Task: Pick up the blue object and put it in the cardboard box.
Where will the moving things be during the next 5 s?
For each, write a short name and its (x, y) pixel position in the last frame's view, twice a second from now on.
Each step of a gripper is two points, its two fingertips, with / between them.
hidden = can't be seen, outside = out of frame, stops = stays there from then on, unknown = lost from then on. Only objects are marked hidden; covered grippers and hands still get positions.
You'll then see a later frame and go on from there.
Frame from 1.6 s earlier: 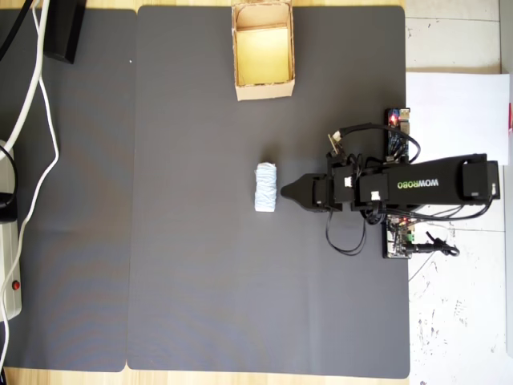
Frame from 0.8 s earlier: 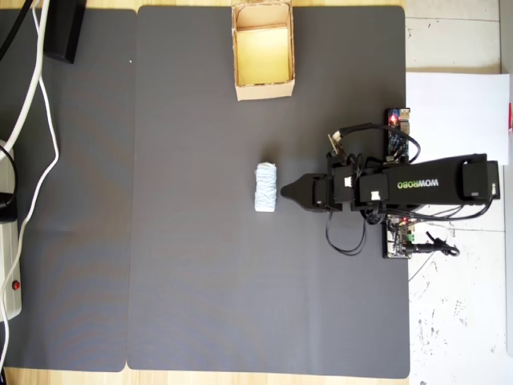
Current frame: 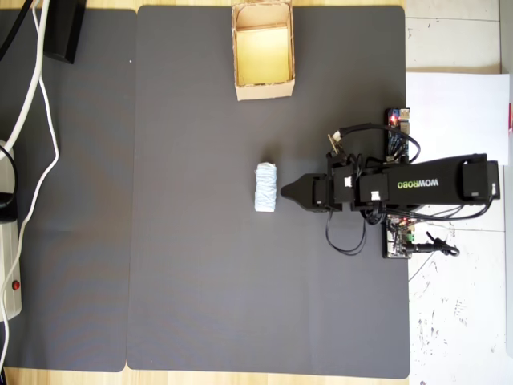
black robot gripper: (281, 192)/(285, 192) (281, 192)/(285, 192) (281, 192)/(285, 192) (281, 191)/(284, 192) (281, 191)/(284, 192) (281, 191)/(284, 192) (278, 189)/(285, 191) (271, 189)/(288, 192) (262, 190)/(288, 193) (252, 192)/(281, 193) (251, 192)/(271, 193)

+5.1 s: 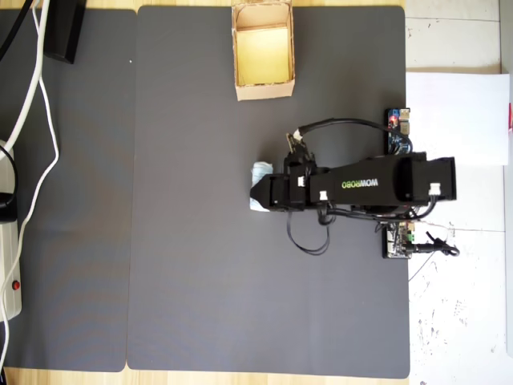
light blue yarn spool: (261, 187) (260, 156) (259, 126) (264, 67) (262, 42) (264, 46) (268, 55) stops
black robot gripper: (251, 192)/(270, 193) (250, 160)/(268, 164) (249, 127)/(267, 135) (253, 62)/(269, 76) (256, 36)/(267, 65) (256, 76)/(266, 102) (255, 133)/(265, 148) (266, 167)/(274, 174) (280, 189)/(284, 190) stops

